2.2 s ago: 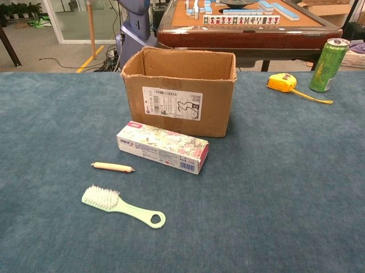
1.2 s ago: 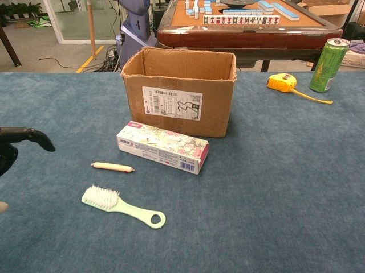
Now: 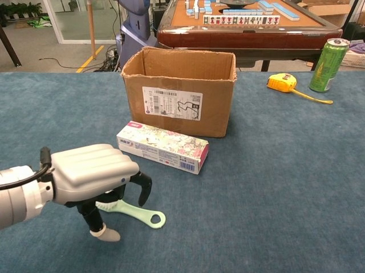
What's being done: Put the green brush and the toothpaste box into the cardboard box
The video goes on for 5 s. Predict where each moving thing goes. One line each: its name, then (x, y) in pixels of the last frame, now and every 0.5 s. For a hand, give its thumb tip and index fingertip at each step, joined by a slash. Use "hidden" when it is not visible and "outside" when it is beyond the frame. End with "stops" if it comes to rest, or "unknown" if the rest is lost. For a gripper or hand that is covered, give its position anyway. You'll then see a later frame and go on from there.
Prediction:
green brush: (122, 207) (122, 207) (122, 207) (122, 207) (122, 207) (119, 209) (114, 212) (109, 212) (107, 211) (101, 211) (92, 206)
robot hand: (119, 238)/(140, 205) (122, 227)/(136, 204) (124, 224)/(134, 203) (125, 222)/(132, 204) (126, 221)/(129, 205) (127, 222)/(125, 207) (126, 222)/(121, 207) (124, 221)/(117, 206) (122, 219)/(115, 205) (118, 216)/(108, 204) (110, 210)/(97, 200)

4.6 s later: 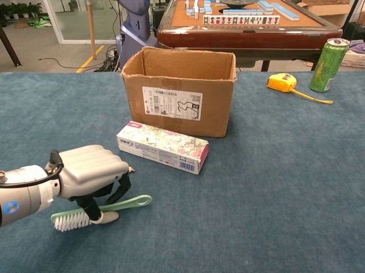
green brush: (100, 211) (91, 205) (80, 191) (89, 172) (93, 149) (86, 123) (77, 86) (85, 57) (101, 34) (138, 37) (168, 37)
robot hand: (117, 216)/(106, 204) (108, 208)/(95, 199) (97, 191)/(84, 183) (100, 172)/(88, 163) (102, 150)/(93, 140) (95, 124)/(86, 113) (87, 89)/(77, 76) (95, 60)/(84, 46) (110, 36)/(100, 22) (148, 38)/(139, 24) (179, 37)/(170, 23)

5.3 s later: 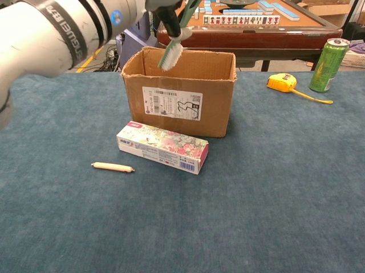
green brush: (179, 34) (196, 53) hidden hidden hidden hidden hidden hidden hidden hidden hidden
robot hand: (190, 33)/(182, 20) (204, 52)/(204, 35) (198, 67)/(222, 14) (153, 81)/(181, 32) (135, 131)/(159, 92) (145, 171)/(170, 133) (155, 173)/(179, 133) (160, 172)/(184, 132) (163, 170)/(186, 134) (164, 170)/(182, 141) (168, 167)/(182, 141)

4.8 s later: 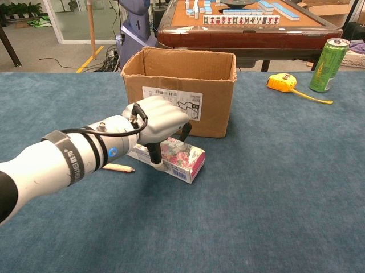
floral toothpaste box: (163, 153) (168, 148) (136, 115) (132, 81) (161, 67) (192, 65) (212, 67) (210, 71) (207, 73) stops
robot hand: (166, 169)/(179, 144) (172, 164)/(186, 138) (141, 133)/(157, 103) (141, 99)/(154, 66) (169, 84)/(182, 51) (204, 82)/(213, 49) (220, 84)/(231, 52) (221, 79)/(236, 40) (214, 75)/(234, 30) (181, 79)/(209, 26) (104, 102)/(134, 45)

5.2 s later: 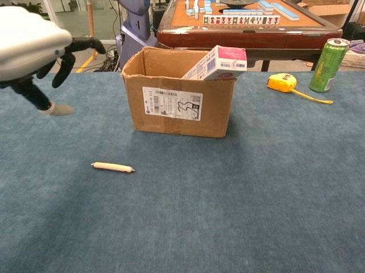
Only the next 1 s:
robot hand: (73, 110)/(104, 53) (0, 147)/(22, 91) outside

